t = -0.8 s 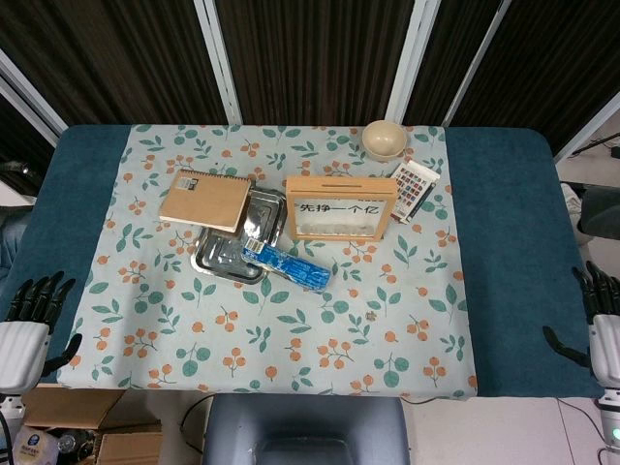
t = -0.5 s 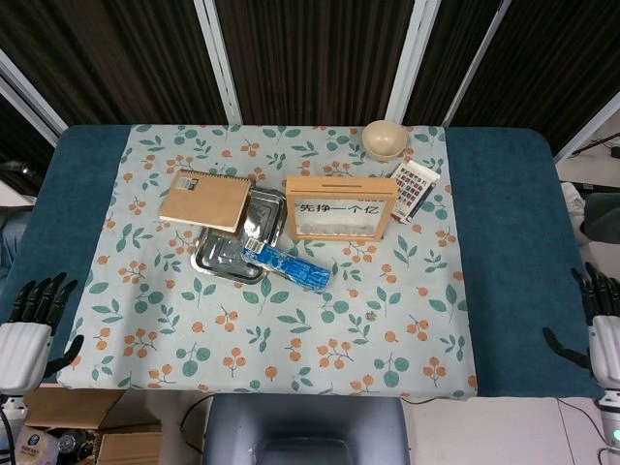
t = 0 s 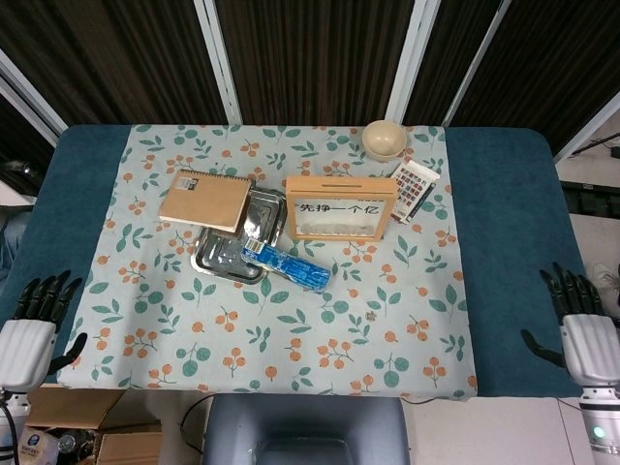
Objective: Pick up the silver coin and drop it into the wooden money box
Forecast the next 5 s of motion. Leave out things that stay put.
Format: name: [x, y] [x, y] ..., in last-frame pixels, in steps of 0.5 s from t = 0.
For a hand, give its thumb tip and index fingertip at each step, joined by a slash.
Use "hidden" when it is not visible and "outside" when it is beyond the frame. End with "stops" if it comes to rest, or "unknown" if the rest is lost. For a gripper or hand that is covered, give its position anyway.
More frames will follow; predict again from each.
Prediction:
left robot hand: [85, 333]/[80, 279] [93, 333]/[90, 279] [82, 334]/[78, 280] [81, 334]/[77, 280] [80, 334]/[74, 280] [77, 335]/[71, 280] stops
right robot hand: [522, 330]/[541, 270] [456, 325]/[448, 270] [407, 329]/[388, 282] [388, 329]/[377, 300] [380, 329]/[373, 308] [377, 326]/[371, 310] [376, 324]/[370, 311] [375, 322]/[370, 311] [373, 320]/[371, 311] stops

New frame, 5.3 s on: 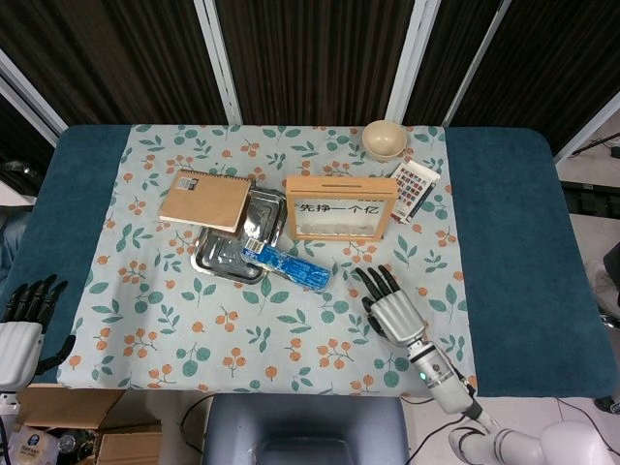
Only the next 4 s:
right robot hand: [369, 317]/[368, 310] [370, 316]/[370, 310] [376, 299]/[377, 294] [407, 210]/[410, 204] [372, 179]/[374, 174] [353, 181]/[355, 175] [345, 186]/[346, 180] [384, 206]/[388, 182] [451, 236]/[459, 184]

